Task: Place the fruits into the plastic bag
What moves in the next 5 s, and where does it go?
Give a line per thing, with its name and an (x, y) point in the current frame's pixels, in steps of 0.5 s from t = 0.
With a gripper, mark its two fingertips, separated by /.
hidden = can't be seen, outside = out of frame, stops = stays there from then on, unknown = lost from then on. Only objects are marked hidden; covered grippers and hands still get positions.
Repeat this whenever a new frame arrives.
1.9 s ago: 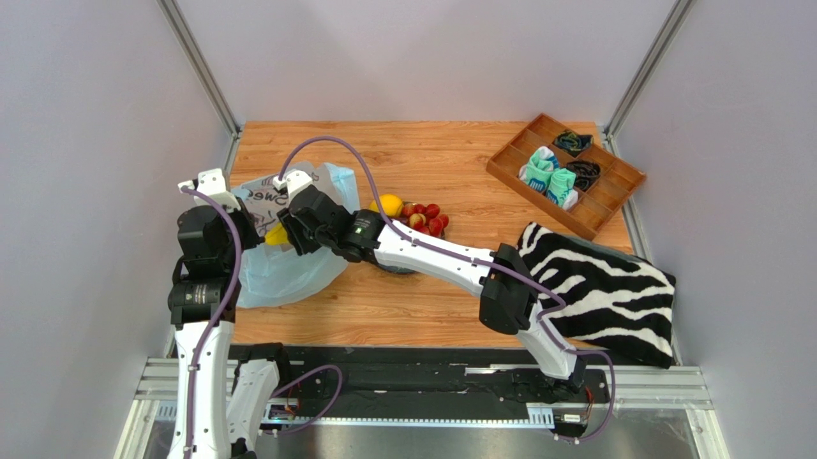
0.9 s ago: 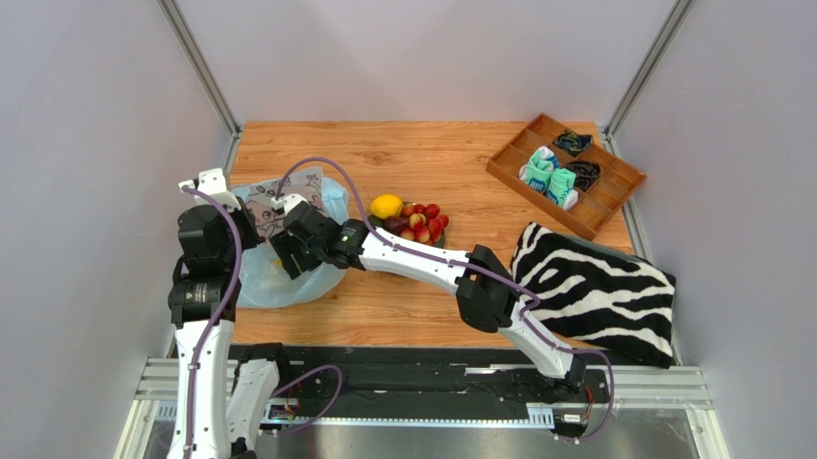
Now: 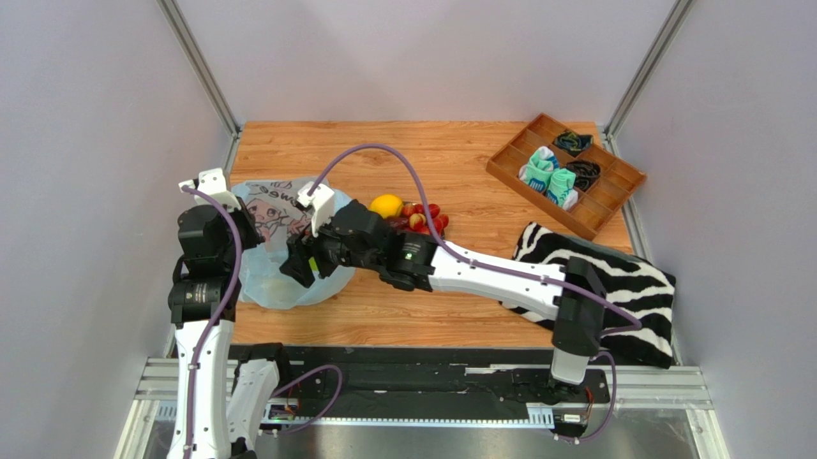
robot's right gripper: (283, 266)/(303, 246) (370, 237)/(396, 223) (390, 214)/(413, 204) (381, 218)/(399, 204) (386, 230)/(402, 213) stops

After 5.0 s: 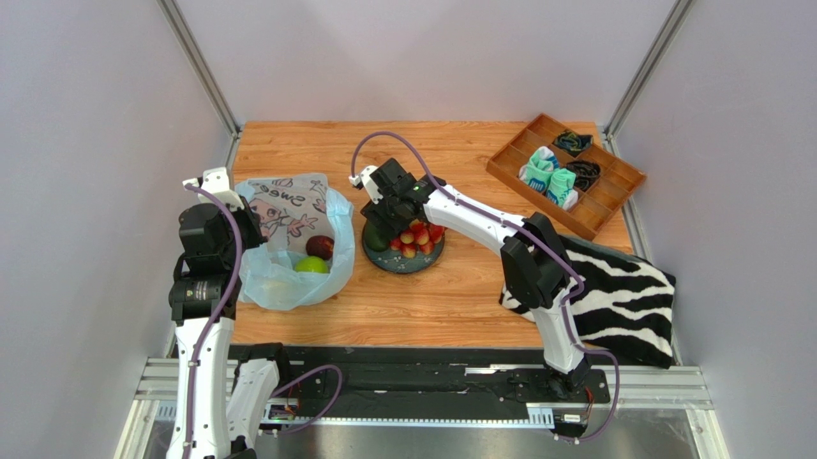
dark purple fruit: hidden hidden hidden hidden (361, 213) (300, 222) hidden hidden hidden hidden (331, 258)
robot's right gripper: (388, 233)/(403, 215) (390, 234)/(403, 218) (392, 231)/(402, 220) (390, 224)/(401, 213) (369, 226)/(380, 211) (291, 243)/(301, 226) (299, 251)/(311, 237) (290, 257)/(310, 233) (308, 257)/(327, 237) (290, 263)/(306, 235) (347, 237)/(367, 215)

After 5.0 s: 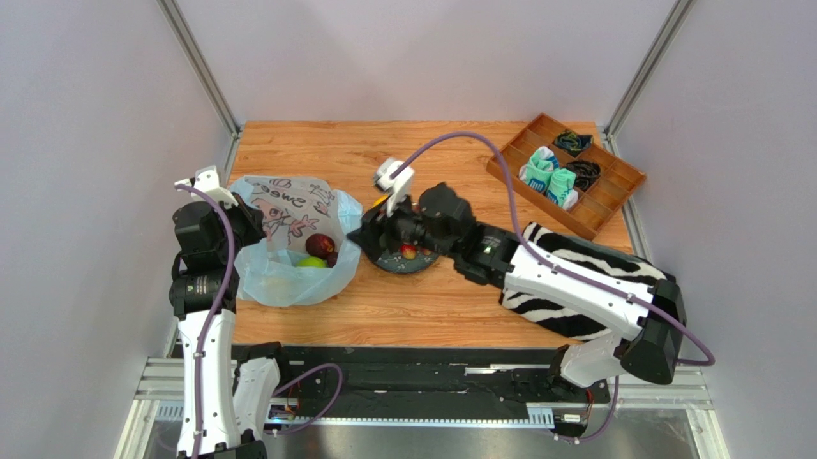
bunch of red lychees: (420, 229) (420, 229) (420, 229) (420, 229) (427, 233) (437, 233) (415, 231) (358, 232) (302, 247) (318, 233) (305, 240)
large yellow lemon: (387, 208) (387, 208) (387, 208) (387, 209) (388, 217) (391, 219) (394, 218) hidden hidden hidden (405, 217)
robot's right gripper: (347, 237)/(367, 215) (413, 229)/(434, 220) (410, 227)/(430, 218) (412, 226)/(425, 220) (422, 225)/(435, 219) (436, 221)/(450, 215) (437, 210)/(453, 204) (363, 214)/(377, 201) (286, 233)/(297, 220) (315, 208)/(328, 199) (293, 227)/(306, 219)

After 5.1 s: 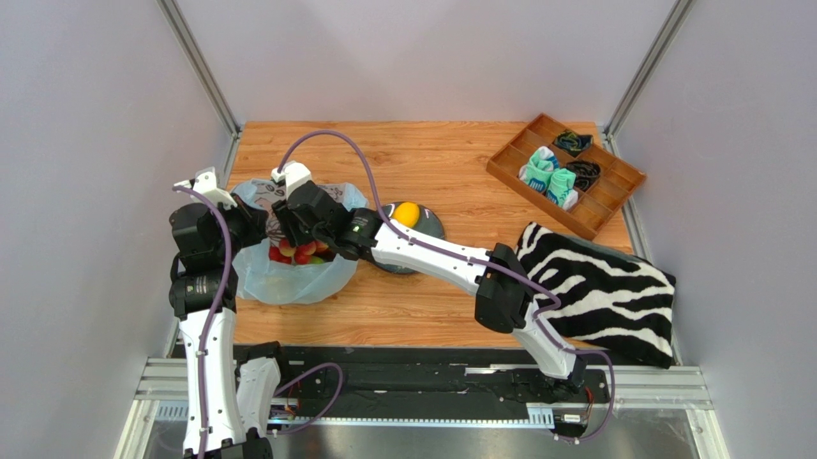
robot's right gripper: (286, 226)/(300, 218) (286, 240)/(302, 231) (282, 252)/(308, 235) (280, 256)/(300, 236) (292, 256)/(311, 231) (356, 202)/(380, 190) (395, 199)/(419, 196) (392, 206)/(421, 206) (395, 212)/(423, 215) stops

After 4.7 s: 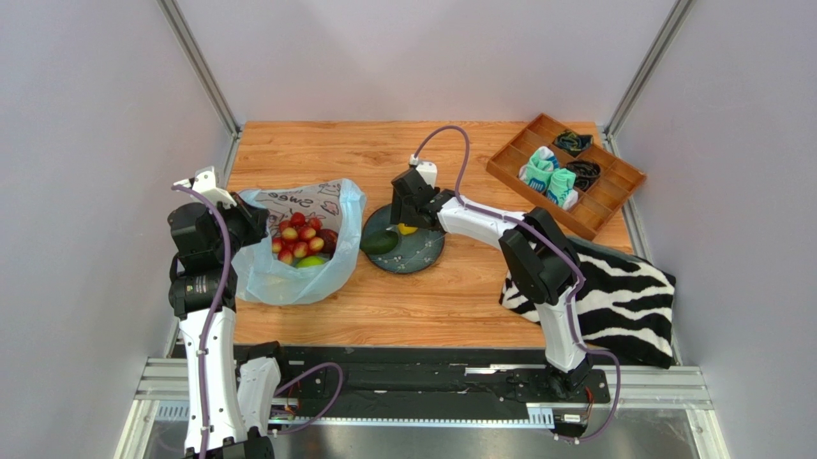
large yellow lemon: (407, 219) (410, 218) hidden (324, 204) hidden hidden (344, 239) stops
robot's right gripper: (397, 217)/(421, 219) (399, 216)/(422, 218) (381, 201)/(407, 200) (340, 208)/(369, 198) (302, 233)/(326, 218) (318, 239)/(341, 225) (319, 241)/(348, 223) (316, 243)/(344, 225) (316, 222)/(345, 198) (372, 189)/(402, 180) (397, 205)/(424, 204)

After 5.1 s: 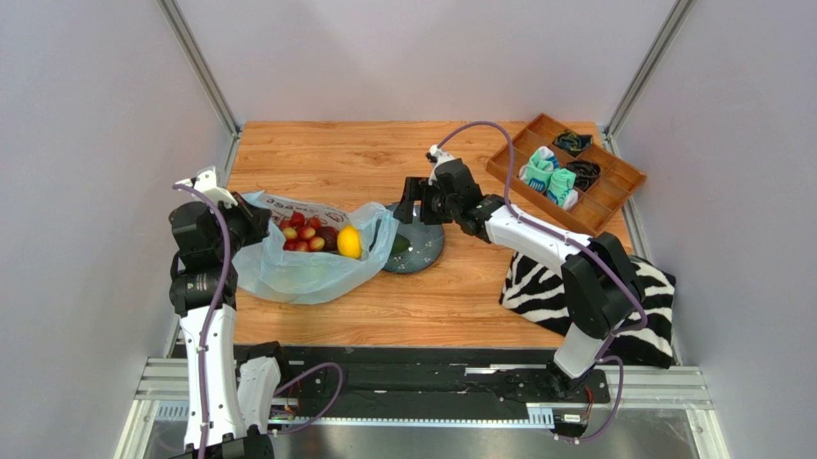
dark green avocado: (392, 242) (392, 242) (392, 242) (392, 242) (392, 242) (395, 241) (400, 241) (404, 241) (378, 234) (330, 232) hidden
robot's right gripper: (395, 214)/(422, 214) (397, 207)/(421, 208) (419, 198)/(443, 201) (390, 231)/(417, 225) (371, 239)/(396, 226) (378, 247)/(403, 233) (382, 246)/(402, 235) (405, 245)/(427, 236) (370, 231)/(393, 216) (320, 237)/(343, 218) (315, 246)/(335, 228)

